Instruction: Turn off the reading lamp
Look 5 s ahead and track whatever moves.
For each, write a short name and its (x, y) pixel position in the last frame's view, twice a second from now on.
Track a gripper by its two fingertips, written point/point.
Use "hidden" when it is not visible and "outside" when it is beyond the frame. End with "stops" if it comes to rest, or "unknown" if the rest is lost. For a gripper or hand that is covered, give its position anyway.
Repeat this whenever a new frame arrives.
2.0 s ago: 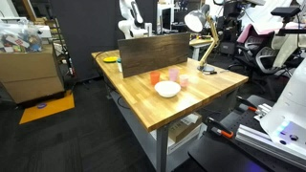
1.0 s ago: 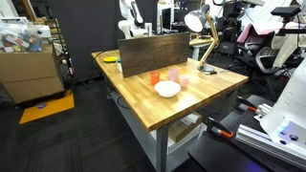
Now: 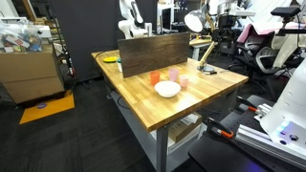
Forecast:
gripper: (229, 48)/(218, 49) (227, 47)/(216, 48) (232, 48)/(220, 49) (231, 48)/(219, 49) (229, 50)/(218, 52) (229, 51)/(218, 53) (228, 50)/(217, 52) (222, 58)/(212, 60) (222, 58)/(212, 60) (220, 60)/(211, 61) (216, 61)/(212, 61)

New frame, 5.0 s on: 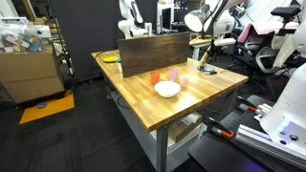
gripper: (216, 61)/(212, 61) (214, 62)/(214, 62) (214, 66)/(214, 66) (213, 68)/(213, 68) (215, 69)/(215, 69) stops

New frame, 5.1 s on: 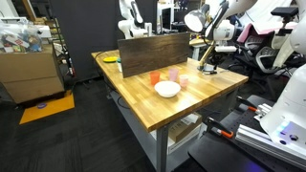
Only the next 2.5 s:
gripper: (216, 70)/(216, 70) (215, 72)/(215, 72) (215, 71)/(215, 71) (221, 65)/(221, 65) (232, 52)/(232, 52) (250, 52)/(248, 52)

